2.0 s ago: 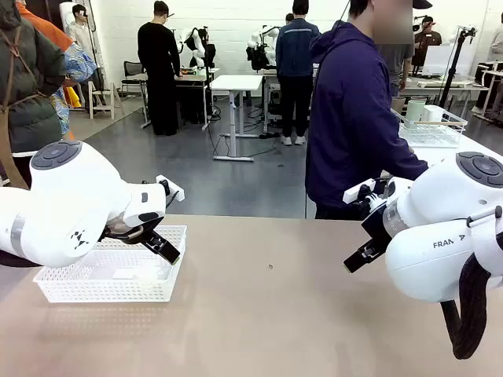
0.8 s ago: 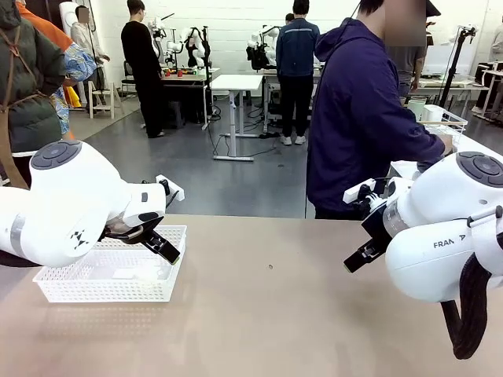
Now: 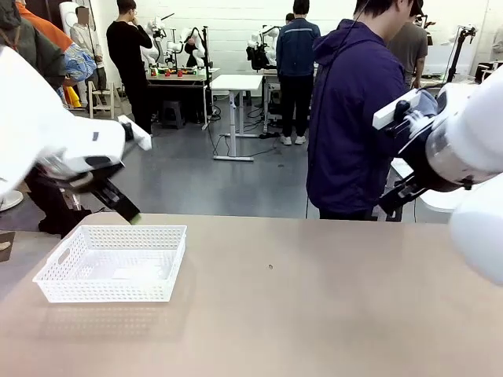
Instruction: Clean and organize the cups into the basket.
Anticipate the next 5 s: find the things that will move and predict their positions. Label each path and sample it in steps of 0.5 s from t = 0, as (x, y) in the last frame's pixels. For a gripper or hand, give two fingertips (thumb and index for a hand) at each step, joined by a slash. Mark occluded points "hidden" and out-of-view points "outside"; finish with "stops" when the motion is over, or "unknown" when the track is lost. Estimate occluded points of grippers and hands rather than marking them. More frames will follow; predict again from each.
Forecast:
light blue cloth: (426, 102) (434, 102) (439, 104) (440, 118) (438, 122) (434, 115) (433, 120) (438, 114) (441, 117) (445, 121) (447, 127)
hand on the left: outside outside (444, 102)/(452, 102) (442, 107)/(451, 111) (439, 110)/(448, 115) (430, 106)/(439, 110) (431, 109)/(440, 113) (431, 105)/(438, 108) (435, 107)/(444, 110) (439, 108)/(450, 112) (435, 115)/(445, 118)
hand on the right: outside outside outside (432, 95)/(446, 96) outside outside outside outside outside (428, 102)/(439, 90) (429, 110)/(442, 101)
robot's left gripper: (135, 219)/(109, 196) (122, 201)/(94, 176) (124, 201)/(103, 188) (63, 160)/(69, 183) outside outside outside stops
robot's right gripper: (425, 180)/(387, 206) (432, 183)/(393, 210) (429, 179)/(401, 191) (482, 189)/(500, 179) outside outside outside outside stops

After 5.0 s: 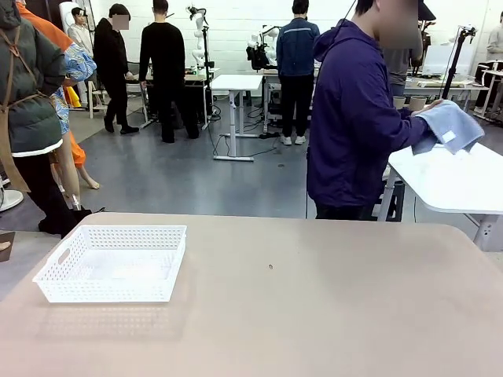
mint green cup: hidden hidden (431, 111) (428, 127) (425, 148) (422, 169) (386, 235) (371, 261) stops
light blue cloth: (447, 127) (438, 134) (428, 140) (435, 150) (445, 161) (456, 172) (456, 172) (456, 172) (448, 154) (436, 124) (437, 112)
hand on the left: (435, 115)/(445, 118) (435, 121)/(444, 124) (435, 127)/(443, 131) (430, 143)/(437, 149) (423, 161)/(431, 171) (417, 180)/(424, 193) (373, 238)/(373, 259) (371, 229)/(367, 246) (405, 173)/(404, 181) (445, 114)/(453, 119) (449, 101)/(458, 103)
hand on the right: (429, 110)/(442, 101) (425, 109)/(436, 98) (421, 109)/(429, 96) (426, 119)/(435, 110) (433, 133)/(445, 128) (440, 146)/(454, 146) (445, 153)/(457, 162) (440, 152)/(450, 159) (437, 130)/(450, 130) (440, 98)/(459, 92) (433, 89)/(449, 83)

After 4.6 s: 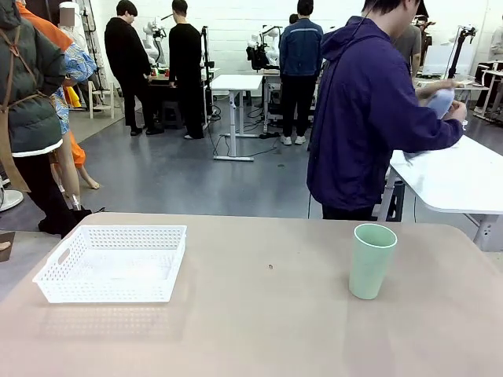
brown cup: hidden hidden (417, 83) (423, 95) (434, 114) (440, 126) hidden hidden hidden hidden hidden
light blue cloth: (434, 118) (437, 110) (441, 103) (442, 111) (441, 129) (441, 134) (440, 126) (436, 126) (431, 126) (433, 129) (433, 122)
hand on the left: (454, 103)/(462, 106) (448, 101)/(458, 103) (443, 99)/(453, 99) (442, 109)/(451, 111) (444, 127)/(451, 131) (442, 126)/(449, 131) (438, 107)/(445, 111) (435, 107)/(442, 111) (433, 107)/(440, 110) outside outside
hand on the right: (440, 91)/(461, 85) (431, 88)/(446, 83) (421, 85)/(431, 80) (420, 94)/(429, 90) (425, 111)/(435, 107) (425, 114)/(434, 112) (420, 104)/(428, 103) outside outside outside outside
robot's left gripper: outside (5, 213)/outside (28, 236)/outside (27, 240)/outside (29, 224)/outside (50, 214)/(10, 209) (62, 214)/(23, 208) (67, 217)/(29, 212) (66, 215)/(28, 210) (68, 232)/(30, 228) (77, 245)/(41, 242)
robot's right gripper: outside outside outside outside (478, 234)/(493, 248) (454, 250)/(466, 273) (443, 261)/(455, 283) (444, 260)/(455, 282) (444, 260)/(455, 282) (424, 261)/(433, 283) (400, 261)/(409, 283)

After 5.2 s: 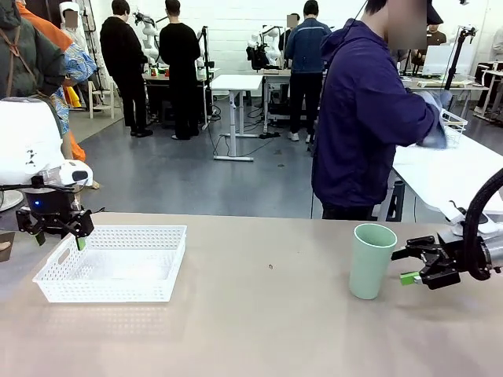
white plastic basket: (115, 264) (115, 264) (115, 264) (115, 264) (115, 264) (115, 264) (118, 264) (121, 265) (120, 265) (153, 262) (180, 263)
mint green cup: (371, 261) (371, 261) (371, 261) (371, 261) (371, 261) (369, 260) (368, 259) (368, 259) (369, 259) (377, 207) (379, 191)
light blue cloth: (433, 119) (437, 124) (440, 129) (444, 134) (440, 133) (447, 137) (448, 137) (445, 137) (434, 137) (446, 115) (442, 114)
hand on the left: outside outside outside (439, 120)/(449, 124) (436, 122)/(446, 126) (443, 126)/(453, 131) (445, 128)/(455, 134) (441, 128)/(451, 133) (434, 130)/(444, 133) (454, 105)/(461, 110) outside
robot's left gripper: (80, 248)/(44, 245) (81, 248)/(45, 245) (81, 248)/(45, 245) (82, 249)/(47, 246) (87, 252)/(53, 249) (91, 260)/(65, 258) (84, 260)/(71, 259) (79, 260)/(76, 259) (80, 260)/(77, 260) (102, 257)/(99, 257) (140, 254)/(137, 254)
robot's right gripper: (393, 258)/(402, 280) (379, 256)/(389, 278) (378, 255)/(387, 277) (372, 254)/(381, 278) (363, 256)/(373, 280) (357, 259)/(363, 276) (355, 259)/(361, 274) (355, 257)/(364, 277) (356, 256)/(365, 276) (364, 211)/(372, 229) (368, 164)/(376, 180)

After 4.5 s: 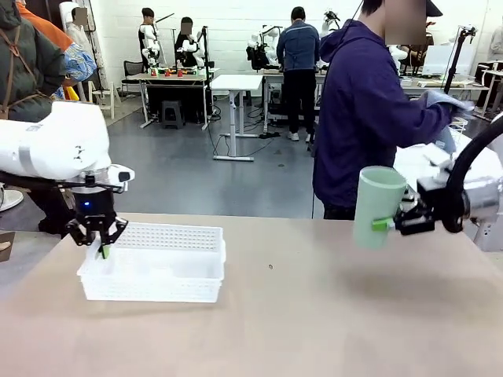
white plastic basket: (153, 262) (180, 263) (207, 264) (233, 265) stops
mint green cup: (377, 207) (379, 191) (381, 175) (383, 159) (338, 172) (302, 189) (280, 212) (258, 236) (258, 253) (258, 271) (258, 278)
light blue cloth: (446, 115) (442, 114) (439, 112) (435, 111) (441, 127) (443, 141) (439, 151) (436, 161) (437, 163) stops
hand on the left: (454, 105)/(461, 110) outside outside outside outside outside outside (442, 159)/(447, 167) (443, 161)/(451, 167) stops
robot's left gripper: (102, 257)/(99, 257) (140, 254)/(137, 254) (166, 251)/(164, 251) (181, 252)/(178, 252) stops
robot's right gripper: (364, 211)/(372, 229) (368, 164)/(376, 180) (369, 159)/(376, 176) (368, 161)/(375, 177) (360, 169)/(368, 187) (284, 196)/(287, 214) (267, 218)/(265, 232) (262, 236)/(260, 250) (263, 247)/(262, 262) (264, 243)/(263, 258) (313, 147)/(316, 162)

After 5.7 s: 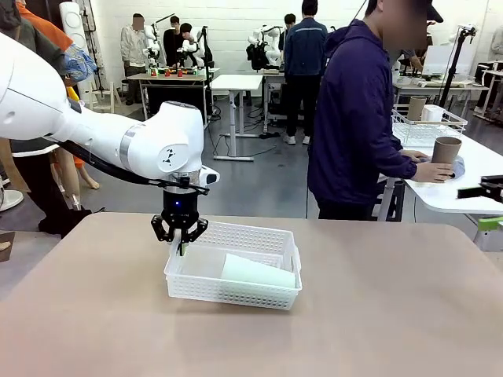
brown cup: (444, 158) (414, 209) (400, 262) (401, 272) stops
brown cup: (416, 109) (416, 109) (416, 109) hidden (416, 109) hidden hidden (427, 96) (435, 109) (435, 123) hidden
light blue cloth: (437, 166) (437, 166) (437, 166) (436, 165) (435, 164) (442, 116) (439, 108) (449, 111) (452, 123) (441, 136) (439, 132)
hand on the left: (440, 163)/(453, 167) (402, 215)/(408, 230) (384, 259)/(381, 285) (395, 241)/(390, 267) (431, 176)/(435, 186) (453, 111)/(459, 108) outside (445, 114)/(452, 116) (445, 119)/(452, 123) (439, 131)/(446, 136) outside
hand on the right: (417, 161)/(429, 157) (417, 162)/(430, 157) (419, 163)/(434, 158) (419, 163)/(435, 159) outside outside outside (424, 88)/(431, 82) (425, 109)/(435, 100) (420, 126)/(433, 115) outside
robot's right gripper: (455, 194)/(474, 222) (496, 215)/outside (496, 216)/outside (496, 216)/outside (496, 216)/outside (454, 246)/(468, 273) (423, 265)/(434, 290) (413, 265)/(425, 290) (396, 270)/(409, 294) (381, 277)/(387, 288) (383, 270)/(394, 291)

